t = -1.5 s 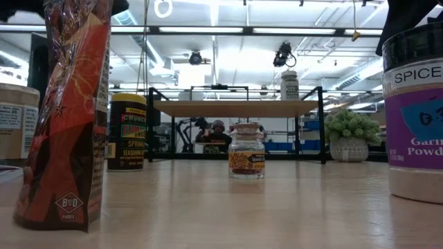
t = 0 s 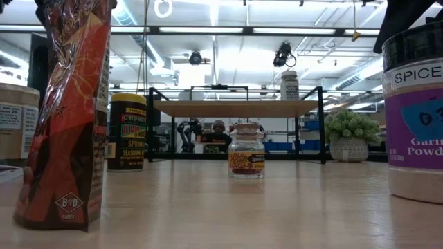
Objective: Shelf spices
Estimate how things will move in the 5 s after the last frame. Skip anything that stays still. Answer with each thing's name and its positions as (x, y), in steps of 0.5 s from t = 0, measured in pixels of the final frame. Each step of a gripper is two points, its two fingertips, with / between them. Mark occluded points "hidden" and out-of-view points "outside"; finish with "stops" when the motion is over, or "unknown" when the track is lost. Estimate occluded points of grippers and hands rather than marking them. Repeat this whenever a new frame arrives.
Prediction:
robot's left gripper: (116, 4)/outside (116, 4)/outside (114, 10)/outside (114, 10)/outside (114, 10)/outside (114, 9)/outside (110, 31)/(104, 15) (111, 47)/(106, 31) stops
robot's right gripper: (379, 53)/(407, 67) (372, 49)/(399, 64) (369, 39)/(392, 58) (327, 10)/(340, 39) (306, 20)/(310, 50) (271, 94)/(273, 109) (253, 118)/(255, 126) (249, 121)/(253, 129) (243, 128)/(249, 137) (236, 139)/(244, 145) (235, 137)/(240, 142)

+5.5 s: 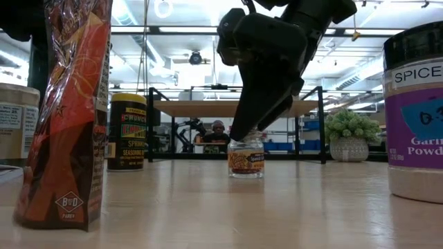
small glass saffron jar: (246, 149) (238, 138) (230, 126) (240, 84) (262, 58) (276, 64) (285, 75) (293, 86) (295, 89) (293, 92) (293, 92)
robot's right gripper: (235, 138)/(241, 143) (234, 137)/(241, 143) (222, 122)/(231, 130) (229, 76)/(238, 85) (257, 40)/(268, 49) (273, 65)/(284, 70) (284, 71)/(295, 76) (284, 80)/(295, 85) (287, 83)/(297, 87) (284, 87)/(296, 92) (284, 86)/(296, 91)

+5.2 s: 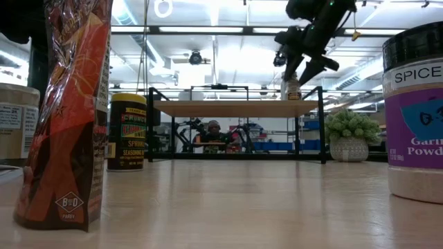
purple-label garlic powder bottle: (428, 113) (428, 113) (428, 113) (428, 113) (428, 113) (428, 113) (428, 113) (427, 113) (427, 113) (398, 116) (382, 117)
robot's right gripper: (285, 81)/(298, 86) (300, 47)/(311, 56) (313, 17)/(323, 32) (292, 54)/(303, 66) (264, 62)/(277, 72) (342, 43)/(354, 54) outside outside outside (441, 163)/(433, 166) (399, 166)/(399, 163)

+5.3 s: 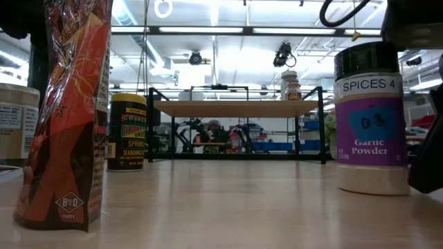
purple-label garlic powder bottle: (371, 118) (371, 118) (350, 119) (331, 119) (306, 108) (268, 79) (229, 50) (204, 44) (201, 61) (207, 69) (222, 82)
robot's left gripper: (110, 44)/(103, 26) (110, 44)/(103, 26) (109, 44)/(103, 27) (109, 45)/(103, 27) (109, 45)/(103, 27) (109, 43)/(102, 26) (111, 44)/(103, 27) (137, 36)/(136, 28) (125, 25)/(119, 13) (135, 35)/(132, 24) (135, 39)/(131, 28)
robot's right gripper: (421, 188)/(419, 182) (389, 161)/(397, 162) (328, 148)/(342, 151) (307, 149)/(318, 148) (285, 111)/(297, 116) (249, 22)/(259, 35) (213, 18)/(222, 28) (192, 62)/(200, 66) (193, 67)/(200, 72) (201, 74)/(208, 78) (214, 90)/(221, 93)

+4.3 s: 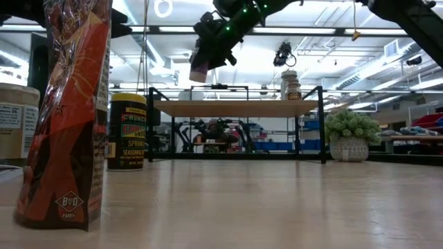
purple-label garlic powder bottle: (201, 62) (217, 78) (225, 84) (228, 87) (229, 90) stops
robot's left gripper: (132, 33)/(128, 22) (136, 37)/(132, 26) (133, 45)/(129, 35) (134, 45)/(131, 35) (134, 45)/(131, 35) (134, 45)/(131, 35) (134, 45)/(131, 35) (134, 34)/(129, 22) (130, 28)/(123, 14) (131, 40)/(125, 28) (136, 60)/(133, 49)
robot's right gripper: (193, 66)/(200, 71) (213, 87)/(221, 91) (222, 94)/(228, 98) (220, 93)/(227, 97) (221, 96)/(229, 100) (223, 92)/(231, 97) (236, 58)/(243, 65) (259, 5)/(265, 17) (331, 19)/(340, 30) (307, 104)/(318, 114) (298, 140)/(310, 147)

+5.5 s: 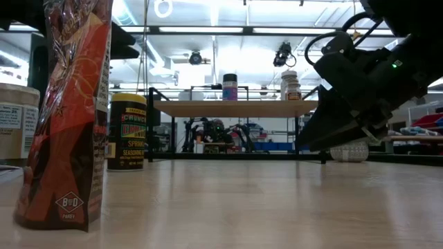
robot's left gripper: (138, 55)/(135, 44) (144, 52)/(140, 36) (142, 74)/(140, 57) (142, 105)/(141, 93) (146, 103)/(144, 90) (144, 101)/(142, 88) (147, 100)/(144, 86) (156, 91)/(156, 76) (163, 81)/(162, 56) (151, 112)/(152, 96) (148, 131)/(149, 119)

